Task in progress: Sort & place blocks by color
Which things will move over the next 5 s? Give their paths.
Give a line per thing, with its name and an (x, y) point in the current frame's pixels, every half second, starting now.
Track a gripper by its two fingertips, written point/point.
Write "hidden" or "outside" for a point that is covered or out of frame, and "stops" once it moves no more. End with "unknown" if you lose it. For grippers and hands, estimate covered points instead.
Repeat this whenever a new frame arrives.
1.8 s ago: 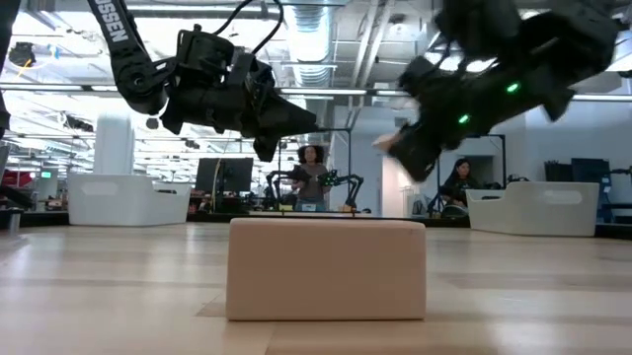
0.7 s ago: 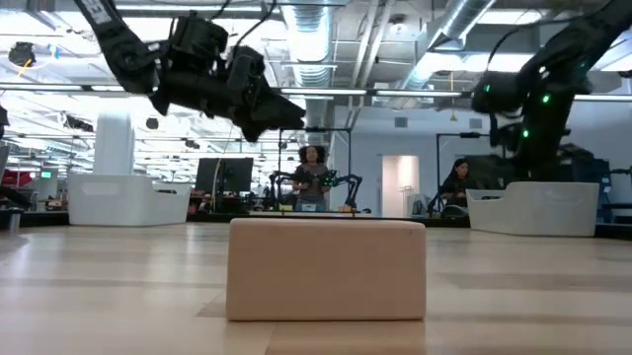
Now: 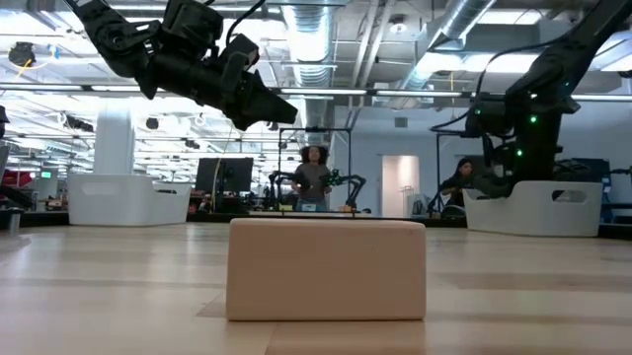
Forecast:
small wooden block: hidden hidden hidden hidden hidden hidden hidden hidden hidden (424, 176) (452, 182)
robot's left gripper: (294, 119)/(295, 113) (291, 125)/(293, 121) (296, 117)/(296, 112) (298, 113)/(298, 108) (297, 109)/(298, 103) (291, 108)/(293, 102) (272, 112)/(274, 105) (270, 108)/(271, 101) (268, 115)/(269, 109) (263, 125)/(264, 121) (261, 128)/(264, 123)
robot's right gripper: (515, 223)/(534, 219) (480, 184)/(500, 182) (414, 146)/(426, 154) (385, 174)/(395, 182) (382, 190)/(390, 195) (387, 202)/(393, 206) (386, 207)/(391, 206) (382, 213)/(380, 211) (377, 250)/(376, 244) (403, 207)/(402, 207) (466, 174)/(474, 173)

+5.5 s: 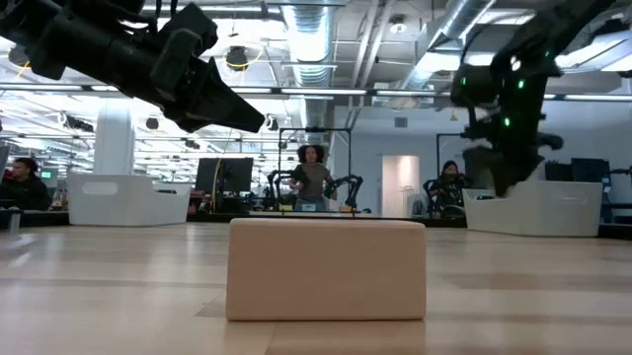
rectangular wooden block: (326, 269) (326, 269) (326, 269) (326, 269) (326, 269) (326, 269) (318, 186) (297, 13) (296, 8) (298, 11) (308, 59)
robot's left gripper: (259, 127)/(263, 122) (259, 128)/(262, 122) (250, 123)/(255, 120) (239, 79)/(230, 62) (299, 51)/(289, 8) (353, 189)/(359, 197) (301, 268)/(291, 296) (273, 34)/(274, 38) outside/(267, 2) (276, 5)/(273, 16) (281, 61)/(285, 81)
robot's right gripper: (497, 194)/(508, 190) (509, 230)/(521, 225) (484, 205)/(505, 200) (446, 114)/(461, 123) (471, 52)/(478, 77) (474, 73)/(481, 100) (468, 58)/(475, 90) (413, 13)/(424, 88) outside/(367, 33) outside/(309, 28) (302, 33)/(308, 63)

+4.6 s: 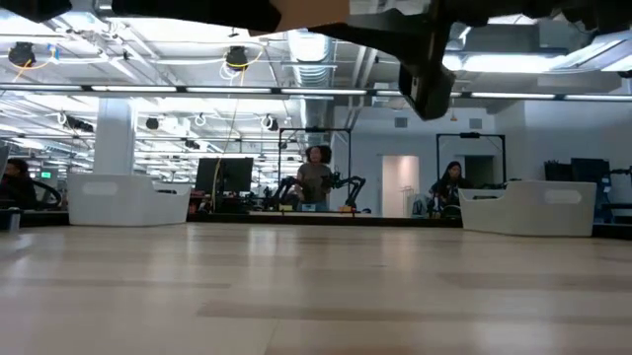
rectangular wooden block: (298, 12) (310, 71) (370, 122) (440, 147) (500, 163) (495, 193) hidden hidden hidden hidden hidden
robot's left gripper: (276, 8)/(274, 17) (277, 88)/(280, 114) (274, 141)/(276, 159) (294, 106)/(287, 104) (294, 102)/(294, 99) (266, 87)/(270, 79) (259, 90)/(261, 79) (242, 79)/(243, 63) (213, 66)/(206, 44) (194, 46)/(188, 37) (171, 37)/(167, 33)
robot's right gripper: outside/(308, 30) (311, 52)/(319, 76) (366, 128)/(374, 135) (438, 144)/(445, 146) (502, 159)/(512, 156) (495, 201)/(504, 199) (494, 212)/(509, 209) (475, 167)/(495, 168) (429, 58)/(424, 77) (459, 13)/(457, 16) (480, 25)/(478, 27)

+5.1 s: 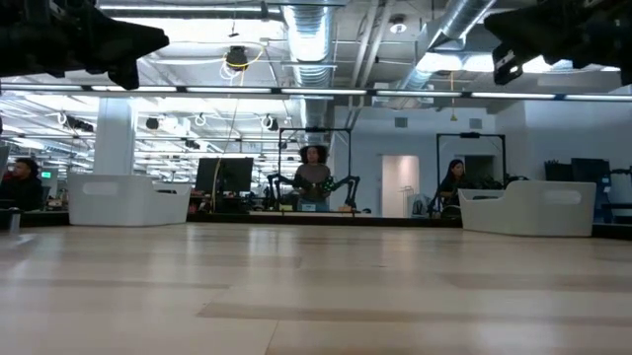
robot's left gripper: (167, 38)/(164, 34) (160, 40)/(156, 36) (159, 66)/(155, 62) (159, 83)/(156, 81) (155, 74)/(154, 73) stops
robot's right gripper: (485, 19)/(484, 21) (505, 46)/(504, 48) (526, 61)/(524, 62) (529, 65)/(522, 69) stops

